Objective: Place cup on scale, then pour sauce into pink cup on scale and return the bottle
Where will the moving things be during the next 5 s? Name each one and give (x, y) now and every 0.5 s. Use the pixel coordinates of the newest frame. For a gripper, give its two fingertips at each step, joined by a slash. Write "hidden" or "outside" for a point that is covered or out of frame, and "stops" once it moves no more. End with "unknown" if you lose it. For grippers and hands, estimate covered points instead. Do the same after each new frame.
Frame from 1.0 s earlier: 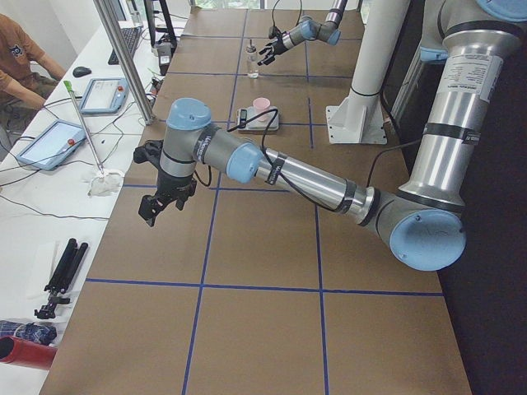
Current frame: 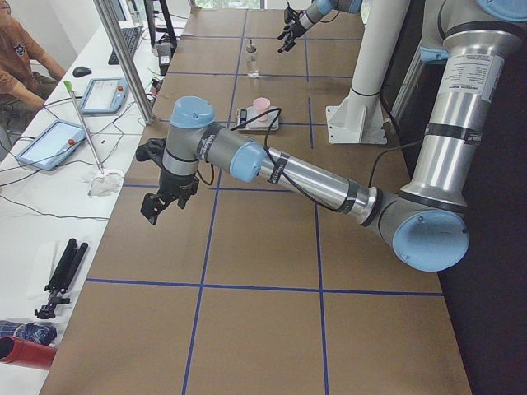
robot's left gripper: (153, 222)/(180, 208) (153, 222)/(180, 208) (153, 221)/(180, 207) (157, 226)/(183, 211) (178, 288)/(197, 260) (212, 334)/(225, 301) (210, 330)/(224, 299) (212, 314)/(224, 283) (217, 307)/(226, 275) (214, 299)/(224, 268) (212, 295)/(223, 265)
robot's right gripper: (279, 53)/(279, 41) (277, 45)/(277, 32) (263, 25)/(261, 14) (258, 8)/outside (259, 5)/outside (264, 6)/outside (269, 11)/(267, 4) (270, 12)/(269, 6) (268, 9)/(267, 3) stops

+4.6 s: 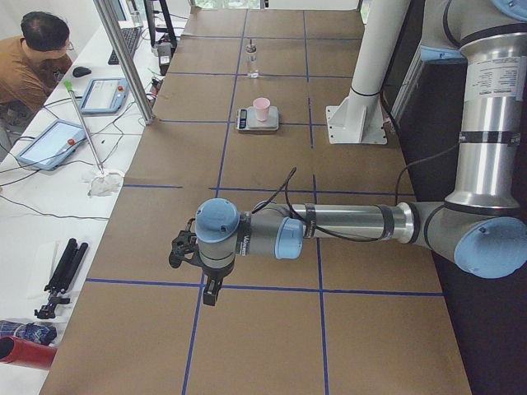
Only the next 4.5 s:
robot's right gripper: (268, 8)/(267, 3) (268, 8)/(267, 3) (267, 8)/(266, 3) (266, 7)/(265, 2) (263, 6)/(261, 1) (262, 5)/outside (262, 5)/outside (261, 4)/outside stops

